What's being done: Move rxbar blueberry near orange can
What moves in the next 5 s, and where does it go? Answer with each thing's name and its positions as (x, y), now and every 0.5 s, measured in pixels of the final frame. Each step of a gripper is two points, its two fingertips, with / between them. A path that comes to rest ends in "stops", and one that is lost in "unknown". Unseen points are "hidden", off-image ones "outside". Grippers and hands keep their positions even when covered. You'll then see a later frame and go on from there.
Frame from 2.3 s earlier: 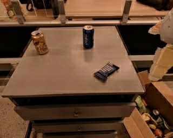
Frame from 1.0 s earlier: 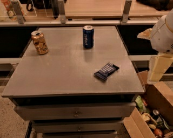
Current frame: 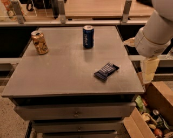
robot gripper: (123, 43)/(145, 83) (115, 47)/(142, 83) (107, 51)/(138, 82) (100, 55)/(133, 84) (97, 56)/(130, 84) (95, 57)/(128, 83) (92, 58)/(125, 81) (92, 60)/(120, 79) (95, 66)/(114, 77) (99, 67)/(111, 75) (100, 67)/(110, 74)

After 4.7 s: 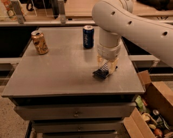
dark blue RXBAR snack bar: (105, 70) (105, 70) (102, 67) (94, 62) (83, 59) (72, 57) (62, 56) (56, 55) (52, 56) (50, 55) (48, 55)
robot gripper: (100, 67)/(110, 74) (100, 67)/(110, 74) (96, 63)/(107, 71) (88, 59)/(100, 66) (77, 56)/(89, 64) (66, 53)/(78, 61) (55, 52)/(67, 60) (50, 52)/(61, 59) (48, 52)/(58, 59) (45, 53)/(55, 60) (44, 53)/(52, 60)

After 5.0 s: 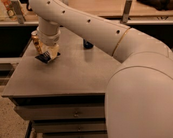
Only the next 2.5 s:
robot gripper: (44, 53)/(52, 60) (40, 48)/(58, 60) (35, 44)/(63, 60) (33, 42)/(68, 60) (37, 42)/(74, 58) (41, 42)/(78, 57)

